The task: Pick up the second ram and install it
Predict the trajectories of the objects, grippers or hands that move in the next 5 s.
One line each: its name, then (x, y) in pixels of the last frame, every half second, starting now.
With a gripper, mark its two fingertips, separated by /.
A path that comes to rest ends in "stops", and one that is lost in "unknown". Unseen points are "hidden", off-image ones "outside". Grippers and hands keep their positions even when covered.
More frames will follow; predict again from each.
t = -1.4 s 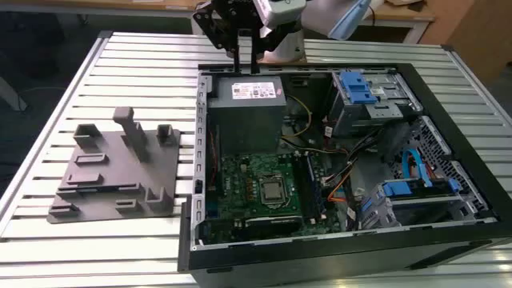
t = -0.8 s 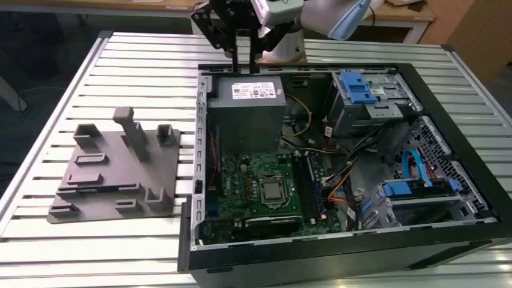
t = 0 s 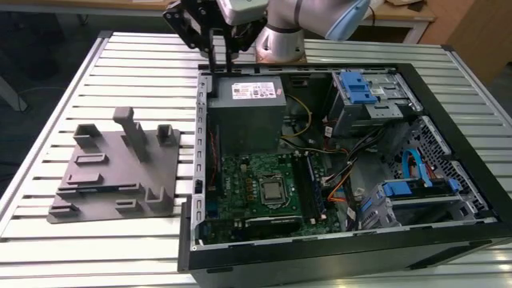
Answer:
gripper: (231, 70)/(217, 69) (216, 70)/(202, 69) (203, 70)/(188, 69) (193, 70)/(179, 69) (182, 70)/(168, 69) (174, 70)/(159, 69) (165, 70)/(151, 69) (159, 70)/(145, 69) (154, 70)/(140, 69) (150, 70)/(135, 70) (137, 70)/(122, 70)

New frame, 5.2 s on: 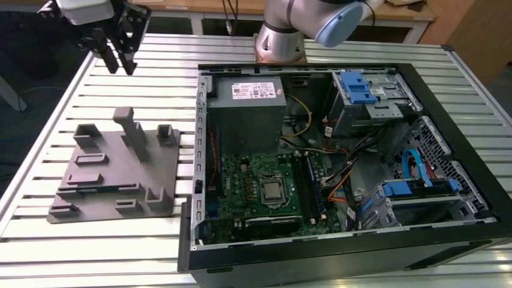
gripper: (132, 70)/(117, 70) (120, 70)/(105, 69) (108, 70)/(93, 69) (97, 70)/(82, 70) (88, 75)/(74, 75) (82, 82)/(67, 81) (73, 88)/(64, 88) (61, 96)/(60, 96) (52, 106)/(52, 106) (45, 118)/(44, 118) (39, 133)/(39, 133)

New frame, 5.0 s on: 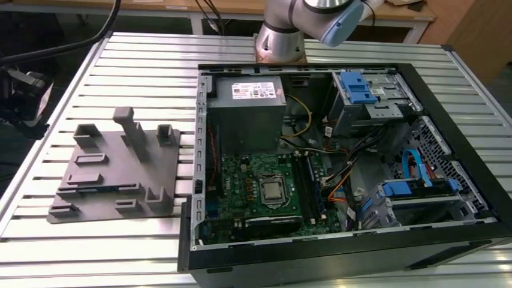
gripper: (39, 133)/(39, 133) (36, 145)/(35, 145) (32, 155)/(32, 155) (29, 162)/(28, 162) (26, 169)/(26, 169) (24, 178)/(24, 178) (25, 186)/(25, 186) (31, 186)/(31, 186) (40, 181)/(40, 181) (48, 179)/(47, 179) (53, 178)/(53, 178)

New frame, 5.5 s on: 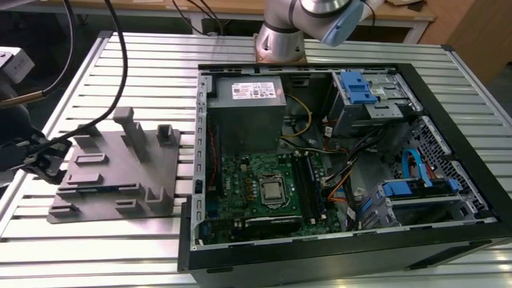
gripper: (57, 179)/(57, 179) (61, 181)/(60, 181) (65, 181)/(64, 181) (69, 182)/(68, 182) (72, 182)/(72, 182) (80, 183)/(80, 183) (94, 185)/(94, 185) (98, 182)/(98, 182) stops

